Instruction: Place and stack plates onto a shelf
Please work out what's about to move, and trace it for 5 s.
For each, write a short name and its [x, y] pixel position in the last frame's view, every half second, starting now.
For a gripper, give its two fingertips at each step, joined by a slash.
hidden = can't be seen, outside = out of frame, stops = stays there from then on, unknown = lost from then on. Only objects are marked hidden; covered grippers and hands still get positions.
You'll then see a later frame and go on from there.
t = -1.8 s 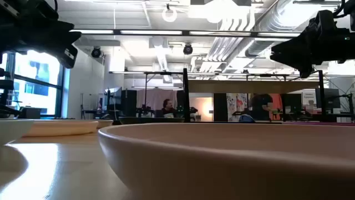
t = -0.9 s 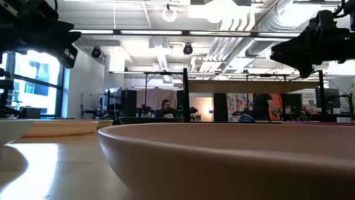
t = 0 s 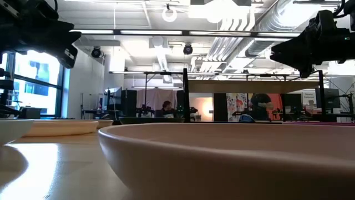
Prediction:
robot's left gripper: [80, 34]/[74, 28] [80, 33]/[74, 28] [80, 32]/[75, 24] [88, 35]/[85, 27] [96, 43]/[95, 37] [95, 31]/[94, 25] outside outside [105, 11]/[105, 6] [107, 31]/[108, 26] [108, 31]/[108, 27]
robot's right gripper: [271, 51]/[270, 57] [271, 51]/[270, 57] [271, 51]/[270, 57] [271, 51]/[270, 57] [271, 51]/[270, 57] [274, 29]/[272, 37] outside [278, 3]/[276, 11] [271, 38]/[273, 48] [275, 73]/[284, 80] [297, 106]/[308, 109]

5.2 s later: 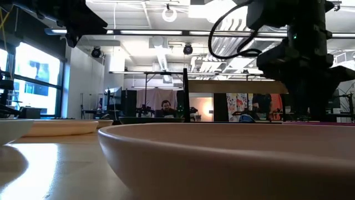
magenta plate: [333, 132] [333, 132] [333, 132] [333, 132] [333, 132] [321, 109] [303, 84] [278, 58] [252, 31] [256, 53] [269, 69]
robot's right gripper: [301, 117]/[313, 119] [302, 129]/[314, 131] [301, 131]/[313, 132] [304, 132]/[313, 132] [309, 131]/[310, 131] [294, 98]/[294, 98] [274, 54]/[274, 54] [250, 7]/[250, 7] [244, 8]/[244, 8] [249, 41]/[249, 41] [262, 62]/[262, 62]

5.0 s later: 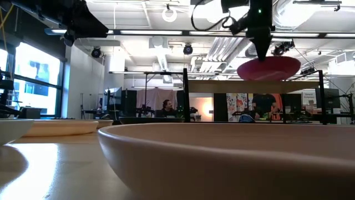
magenta plate: [269, 69] [270, 71] [271, 72] [272, 75] stops
robot's left gripper: [108, 35]/[109, 32] [108, 36]/[109, 32] [108, 36]/[109, 32] [108, 36]/[109, 32] [108, 35]/[109, 31] [109, 33]/[109, 29] [110, 36]/[110, 30] [97, 39]/[96, 30] [53, 37]/[42, 27] [38, 87]/[24, 81] [38, 117]/[24, 114]
robot's right gripper: [262, 62]/[262, 62] [261, 66]/[261, 66] [262, 68]/[262, 68] [263, 68]/[263, 68] [258, 61]/[260, 61] [256, 33]/[259, 37] [247, 8]/[251, 15] [248, 2]/[254, 8] stops

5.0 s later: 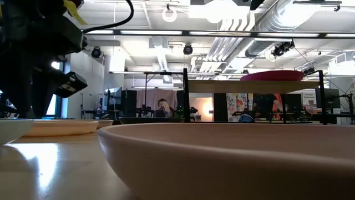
white plate: [10, 132] [10, 132] [10, 132] [13, 131] [31, 111] [69, 88] [114, 71] [159, 54] [180, 46] [184, 43] [189, 44]
robot's left gripper: [38, 117]/[24, 114] [29, 122]/[14, 119] [21, 138]/[6, 136] [9, 135]/[8, 135] [51, 107]/[51, 107] [118, 72]/[118, 72] [152, 51]/[152, 51] [152, 52]/[152, 52] [159, 45]/[159, 45] [157, 47]/[157, 46] [159, 47]/[160, 45]
robot's right gripper: [247, 4]/[252, 10] [247, 4]/[252, 10] [247, 4]/[252, 10] [247, 4]/[252, 10] [246, 4]/[251, 9] [241, 5]/[245, 12] [230, 22]/[237, 26] [224, 31]/[230, 34] [215, 32]/[222, 37] [219, 36]/[220, 36] [218, 36]/[218, 36]

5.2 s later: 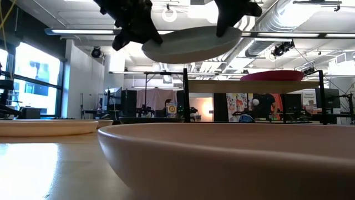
white plate: [192, 45] [217, 54] [232, 48] [246, 46] [257, 56] [268, 66] [269, 67] [269, 68] [270, 69] [271, 71] [271, 72]
robot's left gripper: [159, 48]/[162, 44] [167, 41]/[171, 34] [170, 37]/[174, 29] [167, 44]/[170, 39] [157, 42]/[160, 39] [152, 44]/[155, 43] [152, 44]/[155, 43] [152, 44]/[155, 43] [152, 44]/[155, 43] [152, 45]/[155, 43] [144, 57]/[147, 55]
robot's right gripper: [221, 37]/[221, 37] [235, 42]/[235, 42] [249, 32]/[249, 32] [266, 40]/[266, 40] [286, 50]/[286, 50] [295, 62]/[295, 62] [296, 63]/[296, 63] [292, 61]/[298, 63] [292, 63]/[299, 64] [284, 63]/[291, 65] [267, 51]/[272, 55]

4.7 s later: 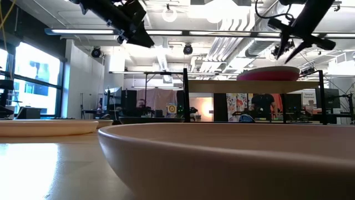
pale pink plate: [241, 161] [241, 161] [241, 161] [241, 161] [241, 161] [241, 161] [246, 161] [255, 155] [267, 104] [247, 44] [239, 37]
robot's left gripper: [151, 47]/[154, 45] [144, 59]/[146, 56] [145, 56]/[147, 52] [145, 53]/[149, 47] [141, 56]/[144, 51] [138, 59]/[142, 54] [138, 59]/[142, 54] [138, 59]/[142, 54] [138, 59]/[142, 54] [138, 59]/[142, 55] [137, 61]/[140, 59]
robot's right gripper: [276, 60]/[282, 63] [265, 48]/[270, 52] [267, 57]/[273, 62] [274, 72]/[280, 78] [261, 93]/[265, 102] [293, 110]/[294, 118] [326, 146]/[325, 151] [327, 148]/[327, 149] [276, 94]/[276, 94] [266, 56]/[266, 56] [262, 42]/[262, 42]

